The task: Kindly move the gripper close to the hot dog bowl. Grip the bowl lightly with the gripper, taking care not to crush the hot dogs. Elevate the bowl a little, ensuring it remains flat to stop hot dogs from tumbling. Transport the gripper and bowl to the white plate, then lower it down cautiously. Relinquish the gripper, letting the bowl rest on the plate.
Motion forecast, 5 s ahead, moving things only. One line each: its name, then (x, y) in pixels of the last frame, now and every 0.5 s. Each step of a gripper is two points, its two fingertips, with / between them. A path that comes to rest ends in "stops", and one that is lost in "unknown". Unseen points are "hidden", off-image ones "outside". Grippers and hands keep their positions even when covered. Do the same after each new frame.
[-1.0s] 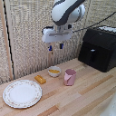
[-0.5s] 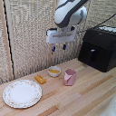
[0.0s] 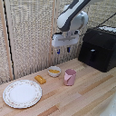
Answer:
small white hot dog bowl: (55, 72) (55, 72) (55, 72) (55, 72) (55, 71) (55, 69) (54, 67) (53, 61) (49, 54) (40, 54) (30, 62)
gripper: (69, 51)/(60, 53) (67, 57)/(59, 59) (65, 62)/(57, 64) (66, 67)/(58, 69) (65, 69)/(58, 72) (64, 70)/(59, 71) (61, 68)/(60, 68) (60, 60)/(59, 60) (56, 53)/(56, 53) (46, 52)/(46, 53) (33, 60)/(33, 60)

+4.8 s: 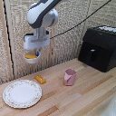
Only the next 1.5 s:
small white hot dog bowl: (32, 57) (26, 69) (21, 80) (17, 88)
gripper: (38, 56)/(38, 56) (26, 67)/(26, 67) (22, 79)/(22, 79) (25, 88)/(24, 88)

